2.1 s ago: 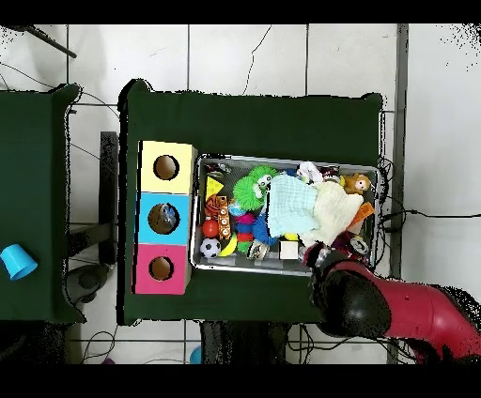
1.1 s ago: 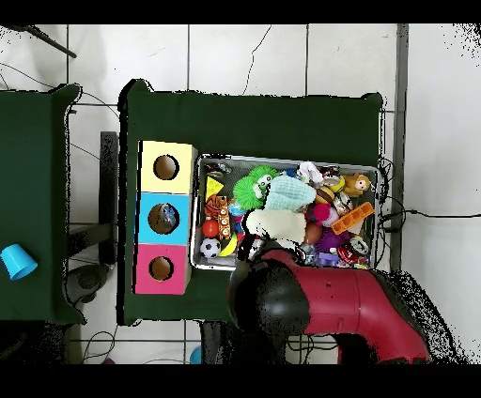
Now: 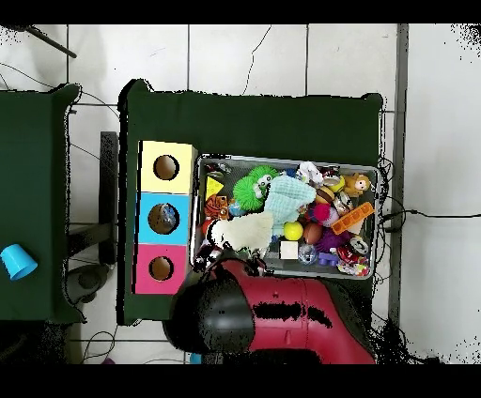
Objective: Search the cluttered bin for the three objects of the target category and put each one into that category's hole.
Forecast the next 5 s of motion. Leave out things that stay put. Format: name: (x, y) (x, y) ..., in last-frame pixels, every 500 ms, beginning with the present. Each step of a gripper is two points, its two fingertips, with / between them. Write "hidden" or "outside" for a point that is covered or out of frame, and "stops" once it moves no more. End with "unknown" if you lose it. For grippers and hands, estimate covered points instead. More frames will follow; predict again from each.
cream cloth: (242, 232) (240, 233) (231, 237) stops
gripper: (238, 251)/(238, 251) (237, 253)/(237, 253) (225, 251)/(243, 258) (236, 249)/(254, 258) (298, 256)/(313, 268) (336, 269)/(351, 280) (334, 261)/(349, 269) (317, 260)/(333, 265) (295, 270)/(309, 273) (293, 284)/(307, 286) (299, 297)/(313, 299)

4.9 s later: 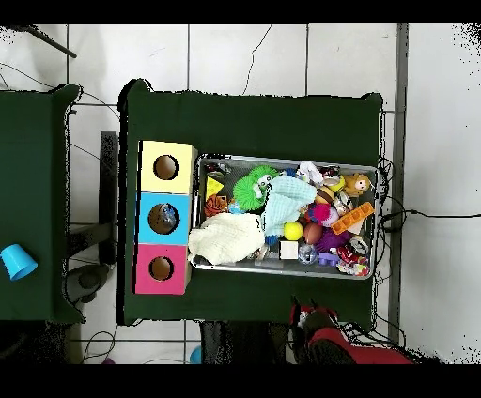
gripper: (299, 296)/(313, 297) (292, 297)/(306, 298) (293, 291)/(306, 292) (303, 286)/(316, 287) (304, 273)/(318, 274) (301, 267)/(315, 268) (304, 266)/(317, 267) (307, 264)/(320, 265) (303, 260)/(316, 261) (299, 258)/(312, 258) (303, 256)/(316, 257)

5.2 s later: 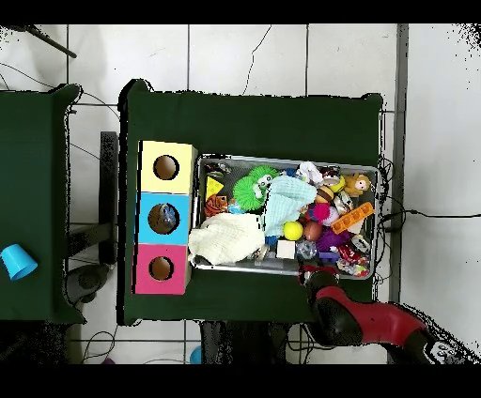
gripper: (304, 256)/(317, 256) (304, 256)/(317, 256) (304, 256)/(317, 256) (306, 256)/(314, 256) (310, 256)/(310, 256) (311, 256)/(312, 256) (304, 257)/(317, 257) (305, 258)/(318, 258) (314, 262)/(327, 264) (329, 260)/(343, 262) (322, 256)/(336, 257)

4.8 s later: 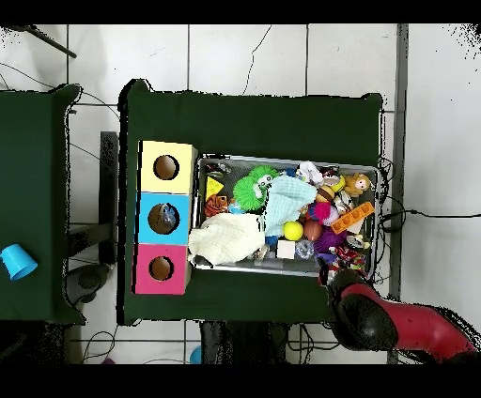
gripper: (326, 257)/(340, 259) (316, 253)/(330, 254) (310, 253)/(324, 254) (307, 254)/(320, 254) (308, 251)/(321, 252) (313, 243)/(327, 244) (311, 241)/(325, 241) (302, 236)/(316, 236) (304, 234)/(318, 234) (306, 234)/(320, 234) (303, 236)/(316, 236)

